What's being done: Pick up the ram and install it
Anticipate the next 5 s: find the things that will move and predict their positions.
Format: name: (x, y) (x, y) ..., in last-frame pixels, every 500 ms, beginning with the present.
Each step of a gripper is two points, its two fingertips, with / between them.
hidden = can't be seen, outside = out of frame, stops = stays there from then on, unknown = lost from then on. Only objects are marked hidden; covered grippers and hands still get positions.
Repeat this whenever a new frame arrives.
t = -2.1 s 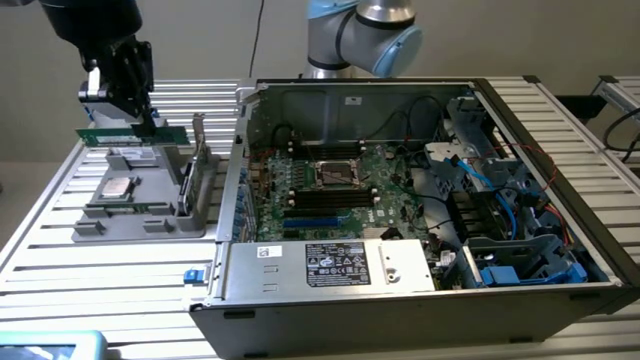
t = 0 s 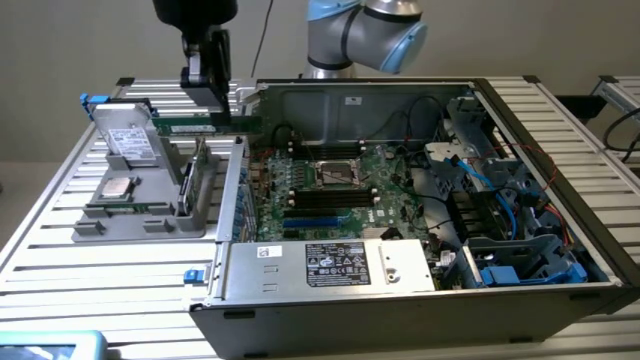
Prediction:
green RAM stick: (207, 126) (225, 125) (244, 125) (262, 125) (277, 125) (292, 125) (306, 124) (320, 124) (328, 123) (332, 121) (335, 118)
gripper: (221, 122)/(221, 123) (239, 122)/(239, 123) (258, 121)/(257, 122) (276, 121)/(276, 122) (295, 121)/(295, 122) (313, 122)/(313, 123) (328, 122)/(328, 123) (335, 120)/(335, 122) (343, 119)/(343, 120) (346, 117)/(347, 118) (348, 114)/(349, 116)

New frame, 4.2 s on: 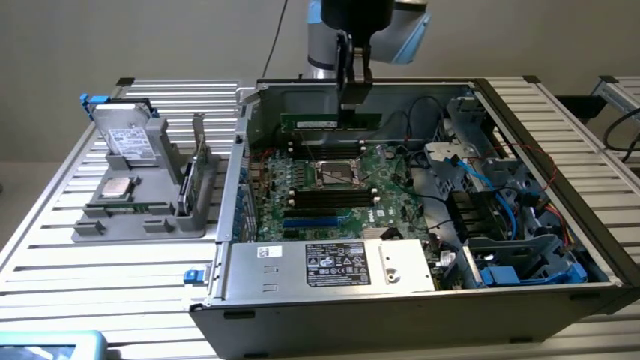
green RAM stick: (331, 122) (333, 120) (335, 118) (336, 118) (337, 118) (337, 119) (337, 122) (337, 126) (337, 130) (337, 135) (337, 139)
gripper: (345, 118)/(345, 120) (347, 115)/(347, 117) (349, 115)/(349, 116) (349, 115)/(349, 116) (349, 114)/(349, 115) (350, 115)/(350, 116) (349, 118)/(349, 119) (350, 122)/(350, 123) (350, 126)/(350, 127) (349, 131)/(349, 132) (349, 136)/(349, 137)

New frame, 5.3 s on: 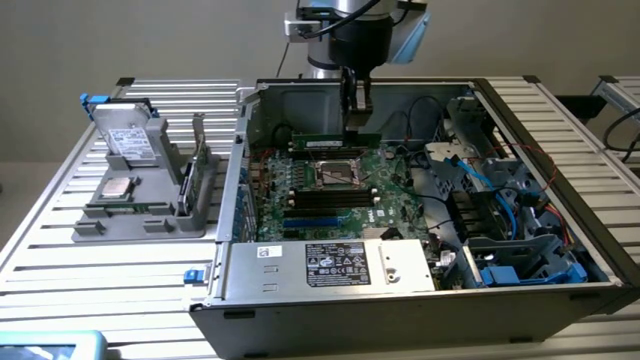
green RAM stick: (337, 142) (337, 147) (337, 151) (337, 156) (337, 159) (337, 162) (337, 165) (337, 168) (337, 171) (337, 174) (336, 177)
gripper: (349, 139)/(349, 140) (349, 143)/(349, 144) (349, 148)/(349, 149) (350, 152)/(350, 153) (350, 155)/(350, 156) (350, 160)/(350, 161) (349, 163)/(349, 165) (349, 167)/(349, 168) (349, 171)/(349, 172) (349, 174)/(349, 175) (348, 177)/(349, 178)

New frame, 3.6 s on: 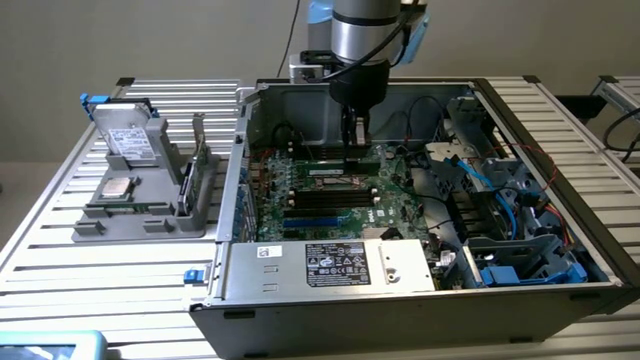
green RAM stick: (337, 169) (337, 172) (337, 175) (336, 178) (336, 181) (336, 183) (336, 185) (335, 187) stops
gripper: (349, 168)/(349, 169) (349, 171)/(349, 173) (349, 175)/(349, 176) (348, 177)/(349, 178) (348, 179)/(348, 180) (348, 182)/(348, 183) (347, 184)/(348, 185) stops

